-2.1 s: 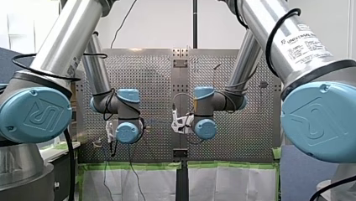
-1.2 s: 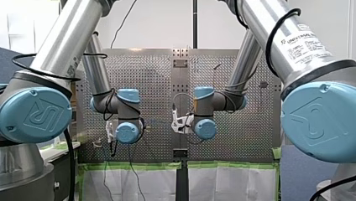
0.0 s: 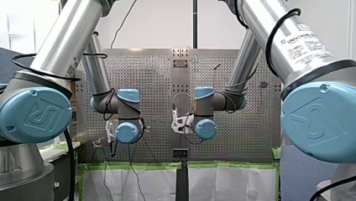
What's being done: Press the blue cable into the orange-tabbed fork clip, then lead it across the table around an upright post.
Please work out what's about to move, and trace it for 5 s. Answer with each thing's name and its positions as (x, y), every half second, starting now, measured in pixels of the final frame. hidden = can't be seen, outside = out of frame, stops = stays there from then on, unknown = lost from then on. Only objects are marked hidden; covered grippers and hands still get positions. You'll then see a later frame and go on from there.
robot's left gripper: (140, 123) (140, 123) (140, 123) (140, 122) (140, 122) (133, 132) (129, 133) (134, 119) (135, 123) (131, 136) (134, 135)
robot's right gripper: (191, 118) (191, 118) (191, 118) (191, 118) (191, 118) (198, 129) (200, 145) (194, 130) (189, 125) (189, 138) (193, 142)

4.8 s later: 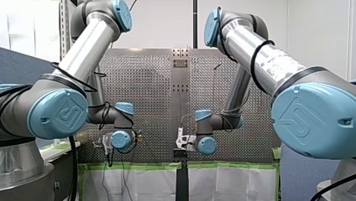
robot's left gripper: (133, 136) (129, 136) (125, 136) (126, 135) (126, 144) (126, 142) (128, 139) (128, 137) (129, 132) (131, 132) (125, 138)
robot's right gripper: (192, 141) (195, 145) (193, 144) (194, 144) (195, 150) (193, 148) (193, 148) (196, 148) (198, 146) stops

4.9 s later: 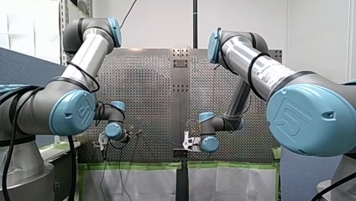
robot's left gripper: (127, 137) (124, 143) (127, 138) (131, 138) (132, 137) (132, 137) (138, 136) (141, 133) (150, 131) (147, 137) (145, 132)

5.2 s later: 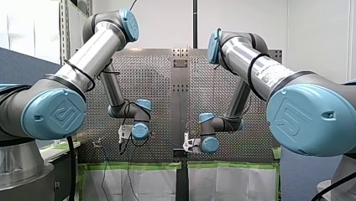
blue cable: (135, 163) (135, 163) (135, 163) (135, 163) (135, 163) (136, 160) (136, 156) (136, 150) (137, 144) (138, 139) (139, 135)
robot's left gripper: (144, 133) (147, 135) (150, 135) (149, 135) (147, 135) (147, 134) (157, 121) (162, 107) (162, 97) (164, 90) (164, 76)
robot's right gripper: (198, 146) (198, 146) (198, 146) (198, 146) (198, 146) (199, 146) (199, 132) (199, 112) (201, 94) (202, 75) (201, 71)

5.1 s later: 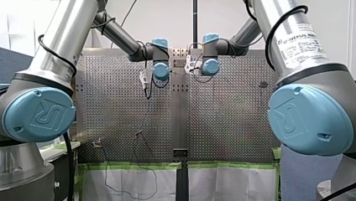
blue cable: (139, 134) (140, 131) (141, 128) (142, 125) (144, 122) (145, 122) (147, 121) (149, 120) (151, 119) stops
robot's left gripper: (164, 75) (166, 68) (169, 60) (172, 53) (176, 52) (183, 52) (190, 54) (193, 59) (196, 65) (194, 72) (192, 73)
robot's right gripper: (201, 70) (203, 58) (207, 52) (217, 49) (225, 49) (235, 47) (243, 48) (248, 49) (252, 52) (251, 60) (249, 69)

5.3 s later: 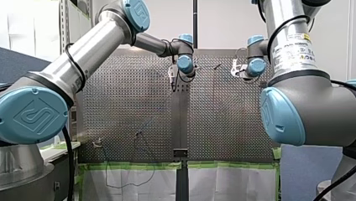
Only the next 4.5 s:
blue cable: (152, 121) (153, 121) (154, 120) (156, 118) (158, 117) (163, 115) (168, 113) (174, 112) (176, 112) (179, 113)
robot's right gripper: (247, 75) (247, 80) (247, 85) (247, 95) (248, 105) (251, 124) (258, 137) (261, 144) (262, 155) (265, 165)

